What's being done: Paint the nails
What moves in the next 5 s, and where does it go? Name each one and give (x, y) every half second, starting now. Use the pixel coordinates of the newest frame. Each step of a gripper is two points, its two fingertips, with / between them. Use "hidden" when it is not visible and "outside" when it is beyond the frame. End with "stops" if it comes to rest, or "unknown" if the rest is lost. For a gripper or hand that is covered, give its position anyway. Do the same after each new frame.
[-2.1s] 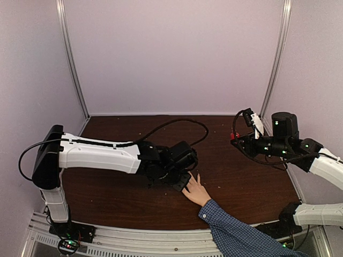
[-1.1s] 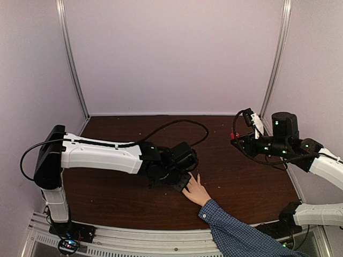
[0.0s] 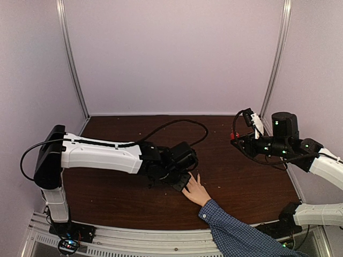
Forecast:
white nail polish brush cap: hidden hidden hidden hidden (162, 174) (165, 176) (169, 177) (173, 179) stops
robot's left gripper: (179, 178)/(182, 180) (179, 177)/(182, 179) (177, 176)/(180, 177) (164, 165)/(167, 167) (159, 168)/(162, 171) (173, 185)/(174, 188) (176, 180)/(177, 182) (175, 180)/(176, 183) (175, 182)/(177, 185) (173, 180)/(175, 183) (173, 179)/(174, 182)

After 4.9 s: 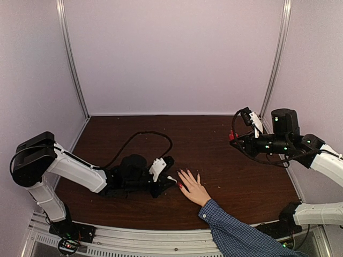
robot's left gripper: (173, 179)/(174, 182) (171, 176)/(173, 178) (173, 175)/(174, 178) (173, 179)/(175, 182) (174, 180)/(176, 183) (175, 181)/(176, 184) (175, 181)/(176, 184) (174, 179)/(176, 182) (168, 171)/(170, 173) (173, 166)/(175, 168) (170, 173)/(172, 175)

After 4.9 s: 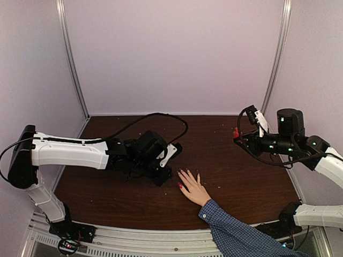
robot's left gripper: (169, 173)/(172, 176) (174, 177)/(177, 179) (177, 174)/(180, 176) (178, 177)/(181, 178) stops

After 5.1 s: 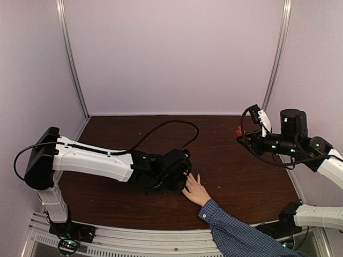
robot's left gripper: (178, 179)/(181, 180) (176, 177)/(179, 179) (168, 173)/(171, 174) (179, 174)/(182, 176) (181, 178)/(183, 180) (174, 175)/(177, 177) (172, 174)/(175, 176) (181, 179)/(183, 181) (178, 178)/(181, 180) stops

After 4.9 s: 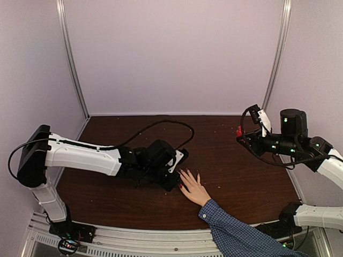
robot's left gripper: (177, 179)/(180, 181) (174, 176)/(177, 178) (168, 172)/(171, 174) (176, 176)/(179, 178) (178, 176)/(181, 178) (178, 178)/(180, 180) (177, 178)/(180, 180) (173, 175)/(176, 177) (175, 174)/(178, 177) (179, 177)/(181, 179) (178, 178)/(181, 180)

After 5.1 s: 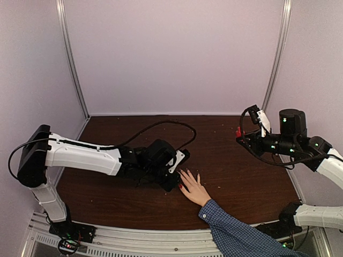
robot's left gripper: (178, 179)/(180, 181) (178, 179)/(180, 181) (178, 178)/(181, 180) (178, 179)/(180, 181) (176, 179)/(179, 181) (175, 177)/(177, 179) (169, 172)/(172, 174) (177, 178)/(179, 180) (177, 178)/(180, 180) (171, 174)/(174, 176) (176, 177)/(179, 179)

